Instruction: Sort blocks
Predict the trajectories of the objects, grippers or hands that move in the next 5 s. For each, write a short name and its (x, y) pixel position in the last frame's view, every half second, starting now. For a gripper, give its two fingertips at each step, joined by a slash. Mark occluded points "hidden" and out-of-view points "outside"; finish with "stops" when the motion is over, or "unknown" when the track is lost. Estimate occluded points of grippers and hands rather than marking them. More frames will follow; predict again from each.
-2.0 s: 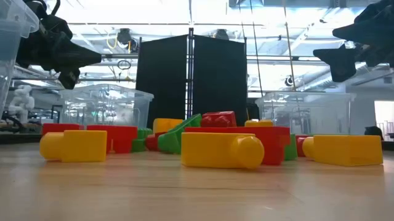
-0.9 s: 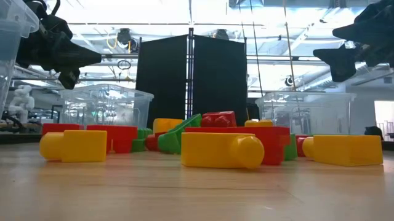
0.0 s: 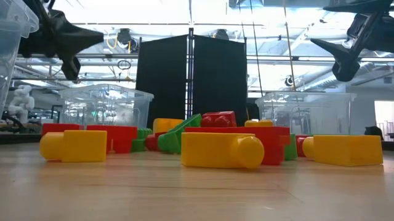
wide yellow block: (168, 129) (168, 129) (168, 129) (168, 129) (168, 129) (168, 129) (168, 129) (168, 129) (168, 129) (178, 111) (161, 63)
robot's left gripper: (105, 38)/(105, 38) (104, 20)/(104, 20) outside outside (198, 87)/(200, 84) (182, 101)/(188, 103) (173, 111)/(178, 112) (170, 117)/(175, 120) (163, 140)/(165, 142) (174, 117)/(177, 118) (163, 59)/(167, 59)
robot's right gripper: (322, 11)/(310, 40) (325, 1)/(311, 30) outside/(313, 25) outside/(315, 23) outside/(316, 23) outside/(316, 25) outside/(316, 27) outside/(315, 31) outside/(316, 30) (332, 3)/(315, 35) (331, 5)/(315, 36)

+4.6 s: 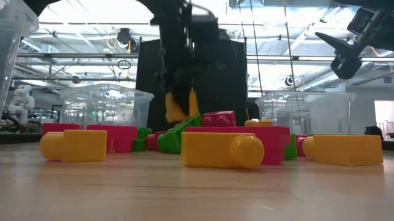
wide yellow block: (182, 106) (156, 53) (122, 65) (114, 90) (122, 116) (124, 121) stops
robot's left gripper: (179, 107)/(182, 108) (149, 56)/(153, 57) (117, 69)/(121, 70) (110, 79)/(116, 82) (119, 69)/(131, 67) (149, 9)/outside (207, 52)/(201, 50) (228, 91)/(221, 96) (220, 115)/(214, 118) (219, 122)/(215, 125) (216, 118)/(216, 119)
robot's right gripper: (332, 3)/(315, 35) (331, 6)/(315, 37) (330, 8)/(314, 39) (330, 8)/(314, 39) outside/(310, 28) outside/(286, 2) outside/(321, 16) outside/(325, 16) outside/(326, 19) outside/(326, 20) outside/(328, 23)

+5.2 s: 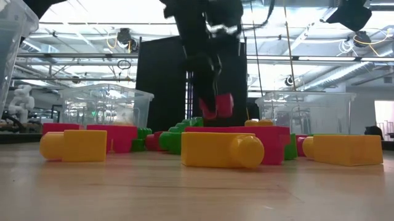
glossy red block: (216, 107) (174, 12) hidden hidden hidden hidden hidden hidden hidden hidden hidden
robot's left gripper: (215, 99)/(215, 99) outside outside outside outside (138, 23)/(146, 12) (169, 87)/(185, 88) (174, 111)/(194, 114) (182, 120)/(203, 120) (187, 130)/(200, 131) (182, 116)/(189, 116)

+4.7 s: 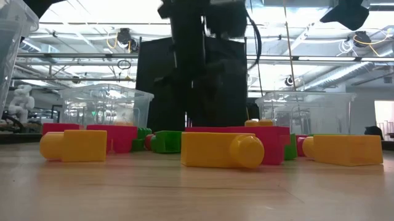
long green block: (177, 142) (177, 142) (177, 142) (177, 142) (179, 142) (203, 128) (235, 93) (260, 65) (275, 60) (278, 66) (283, 71)
small red block: (159, 141) (159, 141) (158, 141) (154, 141) (151, 141) stops
red rectangular block: (208, 139) (208, 139) (208, 139) (209, 139) (210, 139) (212, 139) (215, 139) stops
robot's left gripper: (195, 117)/(204, 117) (184, 116)/(195, 116) (180, 117)/(200, 116) (170, 132)/(188, 133) (175, 148)/(189, 149) (194, 140)/(197, 140) (235, 80)/(235, 80) (260, 43)/(260, 43) (272, 57)/(272, 57) (274, 63)/(274, 63) (274, 62)/(275, 62)
robot's right gripper: outside/(322, 22) outside/(323, 22) outside/(323, 22) outside/(323, 23) (331, 0)/(324, 24) outside/(324, 24) outside/(322, 20) outside/(316, 10) outside/(314, 6) outside/(314, 6) outside/(316, 4)

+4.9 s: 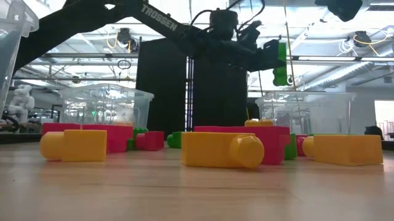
long green block: (281, 64) (291, 96) (302, 128) (306, 141) stops
robot's left gripper: (276, 61)/(276, 61) (270, 65)/(279, 60) (290, 34)/(298, 24) (308, 77)/(320, 74) (309, 111)/(320, 113) (301, 133)/(310, 135) (304, 140)/(304, 140) (311, 100)/(311, 100) (293, 69)/(294, 69) (311, 73)/(316, 72) (308, 101)/(320, 101)
robot's right gripper: outside/(316, 4) outside/(316, 4) outside/(316, 3) outside/(315, 4) outside/(316, 6) outside/(316, 7) outside/(316, 7) outside/(316, 7) outside/(315, 4) outside/(316, 5) outside/(320, 14)

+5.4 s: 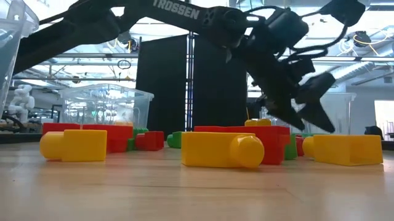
yellow two-stud block: (258, 134) (258, 134) (258, 134) (258, 134) (258, 134) (258, 134) (258, 134) (258, 134) (253, 134) (249, 134) (248, 134)
robot's left gripper: (307, 122)/(323, 121) (299, 147)/(316, 149) (304, 145)/(312, 146) (309, 139)/(309, 139) (309, 94)/(309, 94) (292, 103)/(295, 106) (251, 94)/(254, 96) (234, 47)/(238, 45) (220, 26)/(223, 23) (210, 30)/(210, 26) (224, 33)/(227, 29)
robot's right gripper: outside/(320, 14) outside/(319, 13) outside/(319, 13) outside/(319, 13) outside/(319, 13) outside/(321, 17) (349, 75)/(358, 80) (325, 104)/(336, 105) (308, 128)/(321, 127) (260, 123)/(271, 128) (291, 70)/(300, 77)

